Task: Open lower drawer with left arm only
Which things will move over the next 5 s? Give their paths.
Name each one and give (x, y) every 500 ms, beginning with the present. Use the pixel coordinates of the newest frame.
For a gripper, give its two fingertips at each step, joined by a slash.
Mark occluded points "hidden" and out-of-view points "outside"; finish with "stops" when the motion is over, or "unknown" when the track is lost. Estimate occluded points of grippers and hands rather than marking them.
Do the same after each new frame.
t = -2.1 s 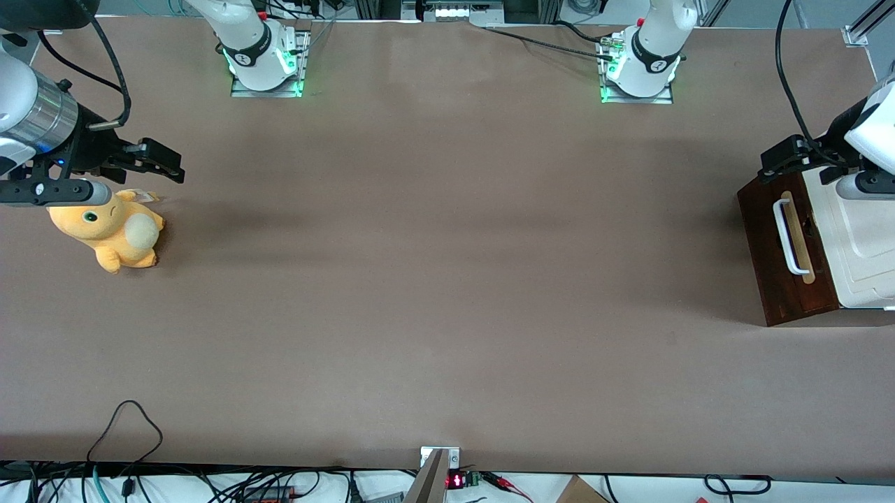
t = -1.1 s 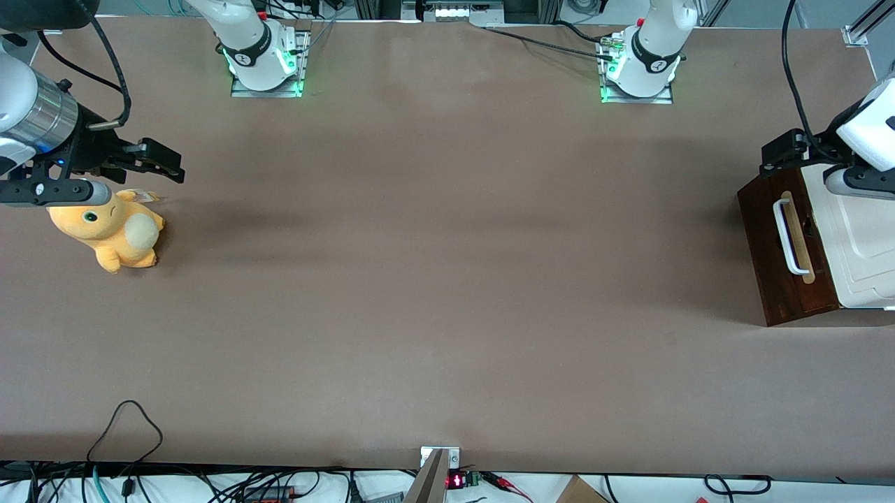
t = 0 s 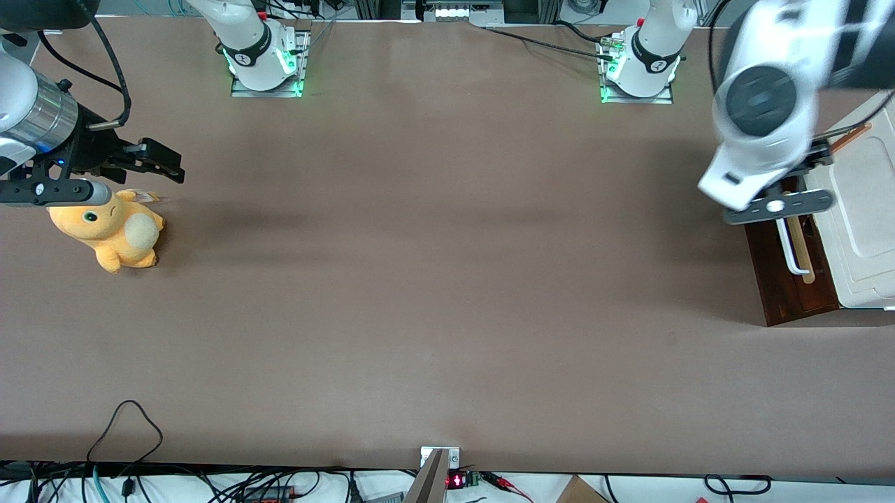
gripper: (738, 181)/(801, 168) (737, 194)/(785, 182) (738, 201)/(773, 189) (746, 215)/(776, 206) (772, 225)/(799, 217) (779, 228)/(804, 222) (784, 229)/(808, 223) (788, 228)/(810, 223) (790, 228)/(806, 224) (790, 228)/(802, 226) (791, 229)/(798, 227)

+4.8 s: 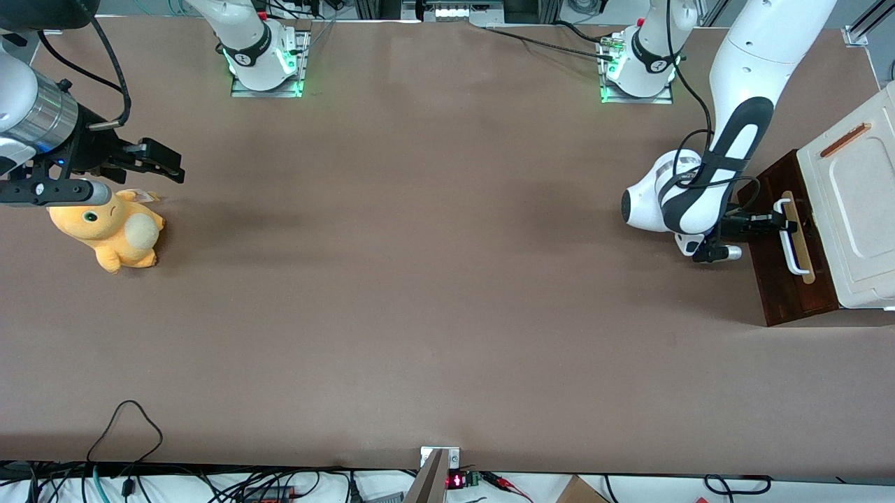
dark wooden drawer with white handle: (808, 238) (808, 238) (803, 238) (790, 238) (786, 238) (782, 239) stops
gripper: (791, 229)/(798, 227) (790, 229)/(798, 228) (783, 231)/(790, 229) (760, 233)/(767, 231) (752, 234)/(759, 232) (747, 234)/(754, 233) (743, 235)/(750, 234) (724, 242)/(737, 241) (688, 241)/(723, 235) (675, 234)/(725, 230) (682, 208)/(740, 204)

